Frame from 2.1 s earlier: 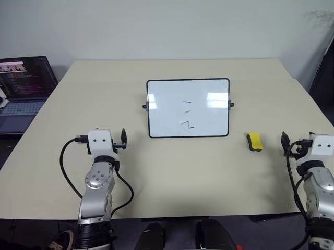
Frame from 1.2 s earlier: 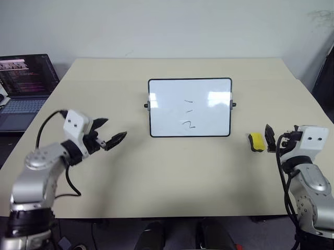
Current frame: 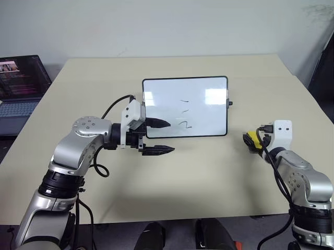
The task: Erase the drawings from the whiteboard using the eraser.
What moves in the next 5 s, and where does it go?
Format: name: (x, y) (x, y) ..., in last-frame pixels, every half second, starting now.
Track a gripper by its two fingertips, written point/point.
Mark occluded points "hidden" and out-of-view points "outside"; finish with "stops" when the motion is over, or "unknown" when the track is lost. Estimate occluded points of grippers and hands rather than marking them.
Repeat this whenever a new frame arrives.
yellow and black eraser: (255, 142) (255, 141) (254, 141) (239, 130) (204, 105) (185, 99) (181, 103) (187, 103) (191, 107) (192, 105) (207, 120)
left gripper: (171, 125)/(175, 149) (170, 125)/(174, 149) (168, 126)/(173, 149) (161, 122)/(169, 143) (146, 113)/(160, 128) (144, 110)/(159, 124) (146, 109)/(161, 123) (147, 109)/(163, 123) (148, 109)/(163, 123) (147, 110)/(163, 124) (141, 115)/(156, 129)
right gripper: (243, 134)/(267, 128) (243, 134)/(264, 129) (244, 134)/(259, 131) (230, 125)/(243, 121) (195, 104)/(207, 96) (177, 100)/(188, 91) (174, 104)/(184, 96) (180, 105)/(190, 96) (184, 108)/(194, 100) (185, 107)/(195, 98) (199, 122)/(209, 113)

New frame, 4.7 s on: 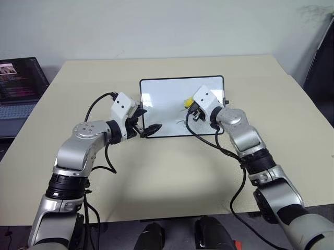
yellow and black eraser: (194, 105) (216, 130) (211, 131) (199, 115) (193, 110) (188, 113) (183, 116) (192, 109) (199, 105) (220, 134) (204, 127)
left gripper: (147, 110)/(162, 125) (136, 119)/(153, 131) (135, 120)/(151, 133) (137, 117)/(153, 132) (139, 117)/(153, 131) (140, 116)/(155, 132) (142, 116)/(156, 132) (143, 117)/(157, 132) (140, 117)/(154, 131) (131, 127)/(147, 138) (134, 128)/(151, 139)
right gripper: (186, 107)/(196, 98) (208, 132)/(218, 123) (203, 133)/(211, 123) (192, 117)/(200, 108) (186, 112)/(196, 103) (181, 115)/(191, 106) (176, 119)/(186, 110) (185, 111)/(195, 102) (191, 107)/(201, 98) (213, 136)/(220, 127) (196, 129)/(202, 119)

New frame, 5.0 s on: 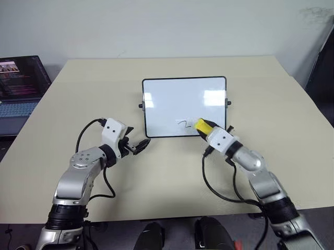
yellow and black eraser: (204, 127) (188, 109) (190, 112) (193, 115) (186, 127) (183, 122) (190, 124) (204, 128) (203, 126) (187, 124) (187, 126)
left gripper: (134, 128)/(151, 139) (135, 123)/(152, 134) (139, 125)/(155, 137) (143, 128)/(159, 141) (146, 131)/(161, 144) (147, 132)/(161, 145) (148, 132)/(162, 146) (148, 132)/(163, 146) (149, 133)/(163, 147) stops
right gripper: (196, 129)/(202, 119) (181, 111)/(187, 101) (183, 114)/(189, 104) (186, 117)/(192, 107) (180, 129)/(184, 120) (177, 125)/(181, 115) (184, 127)/(188, 117) (198, 131)/(202, 121) (197, 129)/(202, 119) (181, 128)/(185, 117) (181, 130)/(184, 119)

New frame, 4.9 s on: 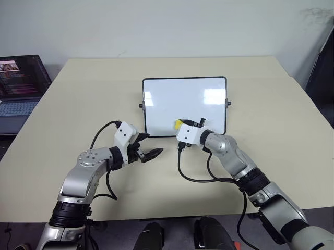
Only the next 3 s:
yellow and black eraser: (183, 126) (200, 127) (219, 130) (240, 135) (255, 141) stops
left gripper: (150, 135)/(164, 148) (151, 135)/(165, 149) (165, 134)/(176, 150) (187, 131)/(195, 152) (203, 129)/(209, 152) (173, 128)/(185, 145) (142, 136)/(161, 145)
right gripper: (177, 130)/(181, 119) (195, 131)/(198, 120) (213, 132)/(218, 123) (232, 133)/(241, 126) (246, 136)/(259, 132) (245, 131)/(266, 128) (240, 139)/(265, 136)

